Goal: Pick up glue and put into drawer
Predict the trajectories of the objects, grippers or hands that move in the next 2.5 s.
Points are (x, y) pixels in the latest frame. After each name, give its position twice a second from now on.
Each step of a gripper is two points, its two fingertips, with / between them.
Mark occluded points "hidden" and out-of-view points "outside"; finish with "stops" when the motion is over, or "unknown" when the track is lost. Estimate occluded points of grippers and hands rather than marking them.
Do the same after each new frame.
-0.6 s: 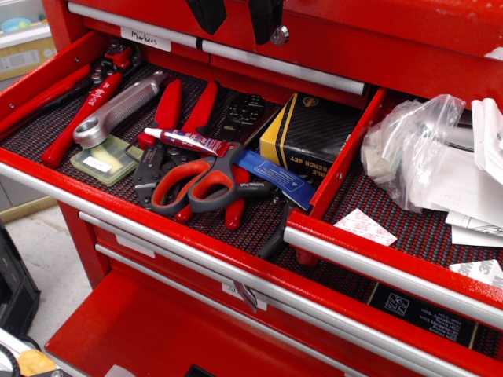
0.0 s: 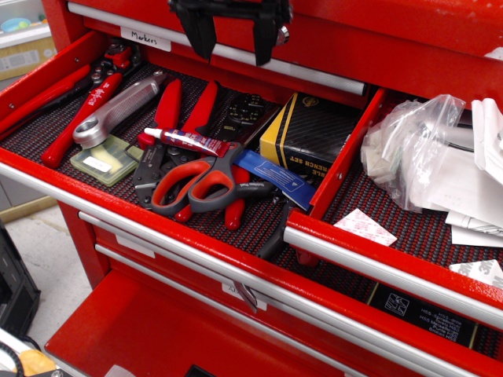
red glue tube with white cap: (189, 141) (189, 141) (189, 141) (198, 136) (211, 127) (225, 118)
black robot gripper: (207, 58)/(262, 65) (186, 103)/(241, 95) (172, 131)/(220, 114) (177, 137)/(216, 118) (194, 132)/(224, 116) (211, 127)/(232, 113)

